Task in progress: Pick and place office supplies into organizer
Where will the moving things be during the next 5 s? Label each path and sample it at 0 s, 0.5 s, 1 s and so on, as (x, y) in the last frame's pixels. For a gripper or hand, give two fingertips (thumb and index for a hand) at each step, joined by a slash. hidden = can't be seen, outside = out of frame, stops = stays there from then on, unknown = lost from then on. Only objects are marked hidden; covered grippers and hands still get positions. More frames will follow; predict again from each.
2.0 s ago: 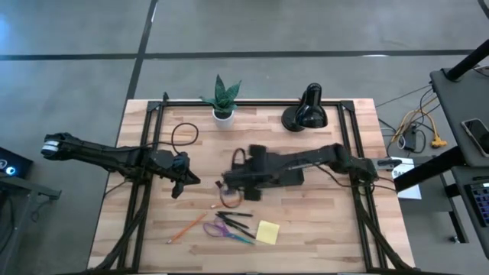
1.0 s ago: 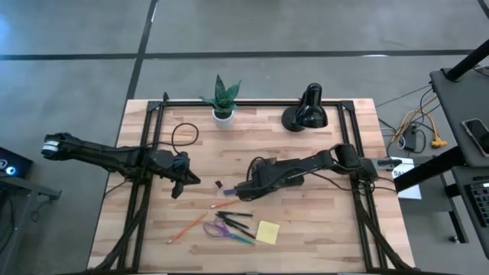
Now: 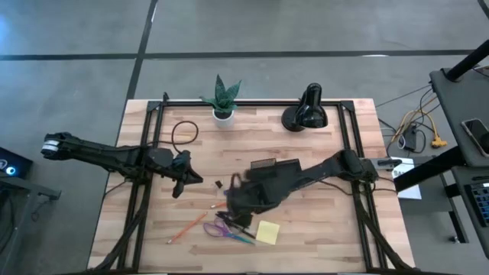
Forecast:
black binder clip: (219, 184) hidden hidden hidden hidden hidden hidden hidden hidden hidden (270, 184)
robot's left gripper: (202, 180)/(202, 180) (199, 185)/(199, 186) (198, 186)/(198, 186) (198, 186)/(198, 186) (199, 185)/(199, 185) (199, 185)/(199, 185) (199, 185)/(199, 185) (203, 185)/(203, 185) (199, 199)/(198, 200) (208, 194)/(208, 195) (212, 209)/(212, 209)
robot's right gripper: (236, 197)/(238, 189) (217, 182)/(217, 173) (221, 185)/(218, 178) (220, 183)/(217, 176) (220, 186)/(217, 179) (223, 187)/(222, 184) (225, 182)/(225, 182) (215, 174)/(215, 174) (222, 176)/(222, 176) (233, 209)/(233, 209) (240, 222)/(240, 222)

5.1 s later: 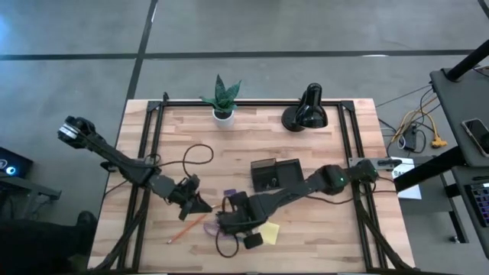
robot's left gripper: (212, 210)/(212, 211) (211, 215)/(211, 215) (212, 216)/(212, 217) (216, 211)/(216, 212) (204, 189)/(204, 189) (196, 181)/(196, 181) (189, 180)/(189, 181) (184, 179)/(183, 180) (178, 175)/(177, 176) (170, 169)/(169, 170) (170, 167)/(169, 168)
robot's right gripper: (241, 223)/(241, 223) (240, 217)/(240, 217) (240, 216)/(240, 216) (240, 214)/(240, 214) (239, 213)/(239, 213) (251, 195)/(251, 195) (259, 191)/(259, 191) (264, 184)/(264, 184) (257, 189)/(259, 187) (254, 199)/(255, 192) (220, 204)/(220, 198)

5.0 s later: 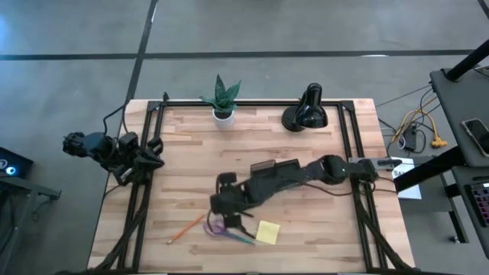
human hand: outside outside outside outside outside outside outside (28, 207)/(41, 206) (40, 129)/(55, 132) (25, 89)/(38, 92) outside
robot's left gripper: (170, 167)/(169, 168) (172, 168)/(171, 169) (174, 170)/(173, 170) (175, 171)/(175, 171) (175, 170)/(174, 171) (175, 170)/(174, 170) (175, 170)/(174, 171) (177, 171)/(176, 172) (183, 170)/(183, 171) (188, 168)/(186, 172) (188, 190)/(188, 193)
robot's right gripper: (220, 203)/(220, 196) (229, 197)/(228, 191) (232, 196)/(231, 190) (233, 196)/(233, 192) (225, 189)/(225, 188) (249, 165)/(250, 163) (263, 186)/(264, 184) (271, 186)/(271, 184) (270, 182)/(271, 178) (269, 182)/(269, 173) (277, 209)/(278, 199)

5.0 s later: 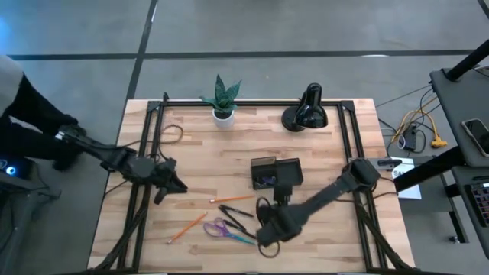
orange pencil: (187, 228) (187, 228) (187, 228) (188, 225) (190, 221) (190, 217) (189, 214) (185, 219) stops
robot's left gripper: (188, 190)/(188, 193) (186, 219)/(186, 221) (182, 233)/(182, 233) (185, 234)/(185, 234) (188, 226)/(188, 226) (201, 216)/(201, 216) (196, 213)/(196, 213) (183, 222)/(183, 222) (181, 226)/(181, 226) (188, 215)/(188, 215) (200, 217)/(200, 217)
robot's right gripper: (277, 209)/(278, 199) (254, 219)/(256, 213) (222, 203)/(222, 203) (221, 202)/(221, 202) (207, 211)/(207, 211) (211, 205)/(212, 205) (211, 199)/(212, 199) (206, 201)/(206, 200) (201, 201)/(201, 201) (211, 200)/(211, 200) (211, 195)/(211, 195)

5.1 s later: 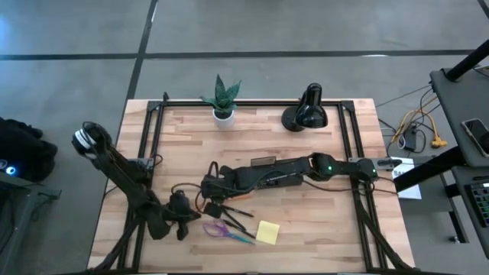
orange pencil: (231, 199) (231, 199) (231, 199) (231, 199) (231, 199) (223, 203) (212, 209) hidden hidden hidden hidden
robot's left gripper: (200, 217)/(200, 217) (182, 213)/(183, 217) (176, 216)/(178, 222) (177, 215)/(178, 221) (184, 218)/(184, 218) (192, 216)/(192, 217) (192, 217)/(192, 217) (194, 217)/(194, 217) (193, 216)/(193, 216) (193, 215)/(193, 217) (196, 216)/(197, 218)
robot's right gripper: (211, 195)/(211, 195) (211, 194)/(211, 194) (209, 191)/(209, 191) (208, 189)/(208, 189) (211, 190)/(211, 190) (217, 218)/(217, 218) (215, 212)/(215, 212) (218, 206)/(218, 206) (215, 204)/(215, 204) (216, 206)/(216, 206) (218, 206)/(218, 206)

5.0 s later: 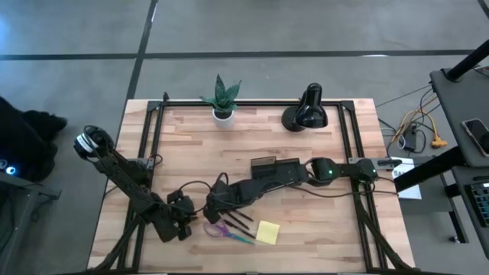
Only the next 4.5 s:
orange pencil: (189, 220) (190, 221) (191, 223) (191, 224) (191, 224) (192, 227) (194, 228) (196, 228) (198, 229) (200, 229)
robot's left gripper: (196, 216)/(197, 218) (196, 215)/(197, 218) (196, 215)/(197, 218) (196, 215)/(197, 218) (195, 214)/(196, 218) (186, 227)/(187, 232) stops

